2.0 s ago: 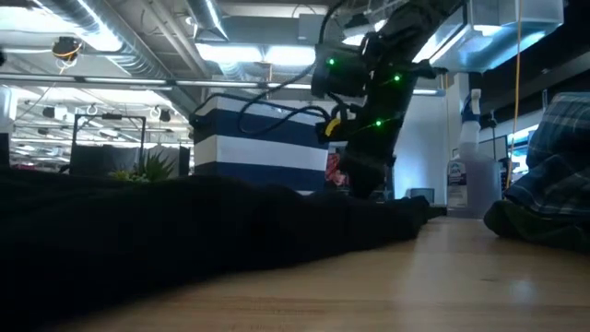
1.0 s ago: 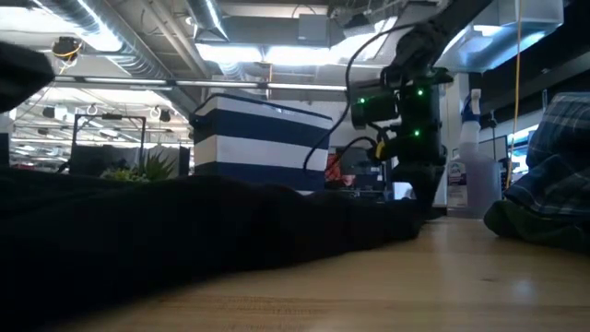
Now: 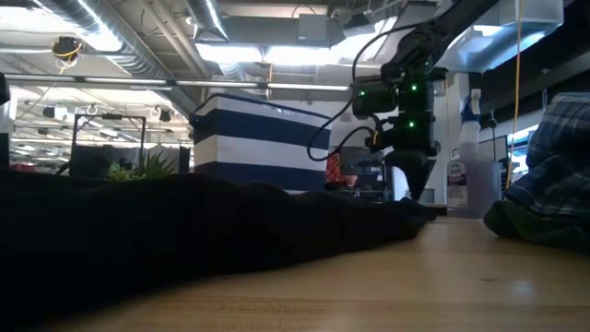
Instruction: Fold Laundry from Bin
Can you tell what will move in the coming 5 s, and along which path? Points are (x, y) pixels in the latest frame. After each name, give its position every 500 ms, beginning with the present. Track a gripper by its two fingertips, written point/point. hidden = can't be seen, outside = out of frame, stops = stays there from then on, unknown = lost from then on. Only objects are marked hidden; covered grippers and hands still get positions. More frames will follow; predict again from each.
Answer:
black garment: (179, 235) (177, 235) (175, 234) (175, 234) (175, 234) (175, 234) (175, 234) (175, 234) (162, 233) (163, 227) (166, 223)
robot's left gripper: outside outside outside outside outside outside (69, 162)/(36, 169) (144, 207)/(135, 209) (204, 192)/(198, 193) (244, 188)/(240, 190) (191, 117)/(185, 118)
robot's right gripper: (414, 193)/(414, 193) (415, 209)/(415, 209) (417, 205)/(417, 205) (387, 140)/(387, 140) (297, 31)/(297, 31) (278, 62)/(279, 65) (371, 174)/(372, 173) (374, 205)/(374, 205) (378, 220)/(378, 220) (379, 215)/(380, 214) (386, 181)/(387, 181)

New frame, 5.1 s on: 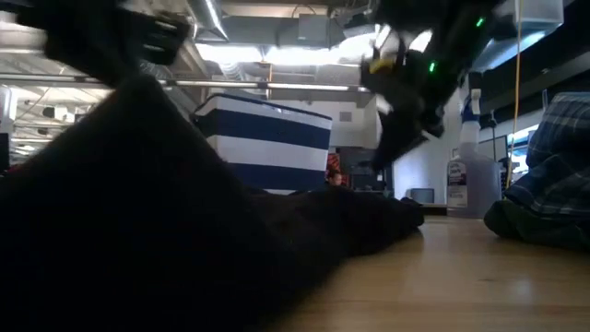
black garment: (166, 223) (166, 223) (166, 223) (175, 238) (177, 238) (176, 235) (175, 232) (175, 232) (175, 232) (181, 225) (192, 160)
robot's left gripper: (149, 96)/(141, 96) outside outside outside outside outside outside outside outside outside outside
robot's right gripper: (374, 165)/(374, 165) (313, 11)/(313, 12) outside/(243, 34) (270, 264)/(215, 160) (260, 268)/(216, 165) (247, 251)/(223, 163) (232, 243)/(218, 165) (303, 244)/(237, 143) (287, 289)/(222, 164) (218, 210)/(216, 203) (199, 50)/(199, 50)

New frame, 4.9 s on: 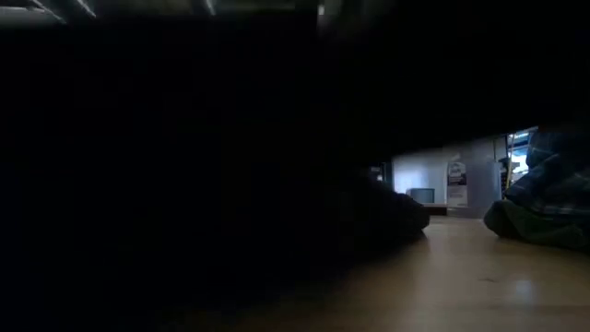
black garment: (189, 166) (205, 134) (230, 129) (221, 143) (265, 156) (310, 168) (324, 175) (341, 197) (325, 204) stops
robot's left gripper: outside outside outside outside (218, 62)/(218, 62) (244, 102)/(244, 102) (261, 95)/(261, 95) (264, 163)/(264, 163) (252, 178)/(253, 178) (262, 152)/(265, 152) (276, 156)/(275, 156)
robot's right gripper: (221, 127)/(221, 126) outside outside outside (332, 66)/(332, 67) (339, 85)/(340, 85) (354, 102)/(354, 102) (356, 162)/(356, 162) (347, 187)/(351, 189) (343, 166)/(350, 169) (350, 147)/(357, 150)

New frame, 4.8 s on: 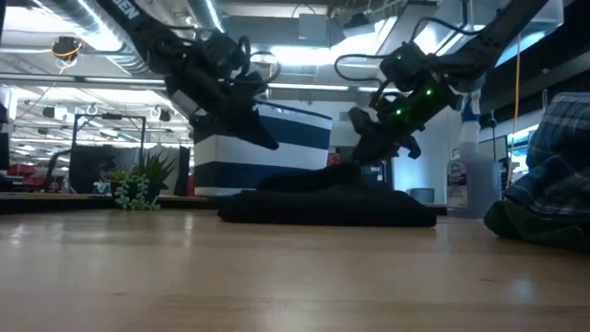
black garment: (325, 202) (325, 203) (325, 203) (325, 203) (325, 203) (326, 203) (326, 203) (320, 204) (302, 204) (293, 204) (292, 204)
robot's left gripper: (275, 146)/(276, 145) (267, 177)/(263, 177) (222, 208)/(218, 207) (219, 210)/(218, 207) (229, 204)/(229, 198) (234, 200)/(235, 194) (245, 209)/(247, 203) (220, 219)/(220, 219) (161, 191)/(161, 191) (176, 157)/(173, 153) (206, 148)/(205, 147)
robot's right gripper: (351, 154)/(357, 156) (332, 134)/(335, 138) (360, 145)/(361, 148) (403, 164)/(409, 174) (419, 179)/(426, 189) (417, 192)/(423, 203) (410, 189)/(412, 194) (430, 205)/(430, 206) (431, 206)/(431, 206) (407, 172)/(408, 176) (341, 115)/(345, 120)

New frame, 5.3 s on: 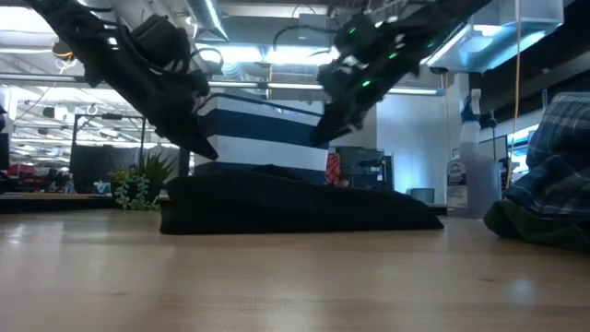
robot's left gripper: (216, 157)/(216, 156) (215, 159)/(215, 159) (223, 172)/(223, 171) (225, 176)/(225, 175) (225, 175)/(225, 175) (224, 150)/(224, 150) (185, 174)/(181, 176) (208, 192)/(190, 204) (220, 205)/(206, 215) (210, 193)/(210, 193) (189, 169)/(186, 171)
robot's right gripper: (310, 134)/(313, 137) (274, 156)/(276, 157) (261, 153)/(261, 155) (272, 174)/(272, 174) (279, 169)/(280, 169) (284, 147)/(290, 147) (278, 132)/(281, 133) (275, 158)/(277, 160) (268, 151)/(270, 154) (289, 170)/(291, 171) (313, 200)/(317, 198)

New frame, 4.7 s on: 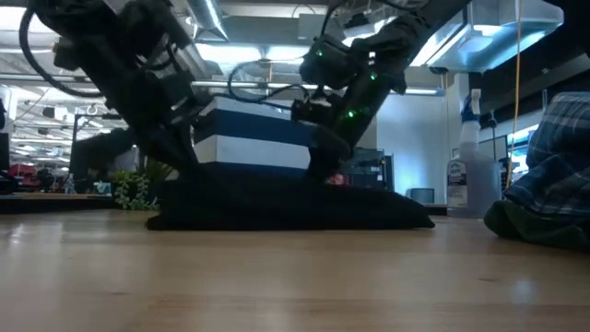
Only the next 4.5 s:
robot's left gripper: (198, 178)/(198, 178) (176, 177)/(167, 182) (184, 191)/(175, 199) (198, 195)/(189, 203) (200, 207)/(192, 214) (198, 205)/(198, 206) (206, 180)/(206, 180) (193, 153)/(190, 152) (161, 185)/(155, 174) (163, 193)/(159, 182)
robot's right gripper: (299, 184)/(302, 183) (316, 202)/(320, 200) (309, 198)/(314, 196) (310, 199)/(314, 198) (310, 199)/(314, 198) (314, 202)/(318, 200) (315, 196)/(319, 194) (315, 149)/(319, 149) (353, 137)/(354, 141) (416, 180)/(414, 191)

